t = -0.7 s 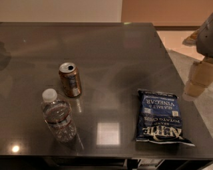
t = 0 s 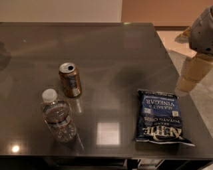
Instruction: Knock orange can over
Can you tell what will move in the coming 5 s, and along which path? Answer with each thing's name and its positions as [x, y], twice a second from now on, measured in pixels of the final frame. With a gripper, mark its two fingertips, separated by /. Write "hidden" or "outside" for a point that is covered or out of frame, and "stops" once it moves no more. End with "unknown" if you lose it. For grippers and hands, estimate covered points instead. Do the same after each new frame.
orange can: [70, 80] [70, 80] [70, 80] [70, 80] [70, 80] [70, 80] [70, 80] [70, 80] [70, 80] [74, 77] [87, 71]
robot gripper: [179, 94]/[176, 40] [155, 91]/[154, 40] [132, 88]/[133, 41] [110, 87]/[114, 42] [93, 90]/[99, 46] [79, 92]/[87, 49] [71, 94]/[80, 51] [64, 93]/[73, 56] [62, 87]/[68, 61] [66, 80]/[70, 62] [79, 74]/[81, 56]

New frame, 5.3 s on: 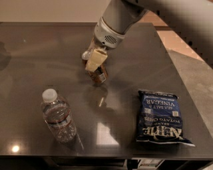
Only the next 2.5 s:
orange can: [95, 66] [104, 68] [113, 70] [115, 73] [117, 76] [119, 78]
robot gripper: [88, 70]/[89, 52] [99, 74]/[97, 57] [110, 77]/[104, 61] [112, 82]/[104, 65] [113, 86]/[105, 69] [114, 89]/[105, 72]

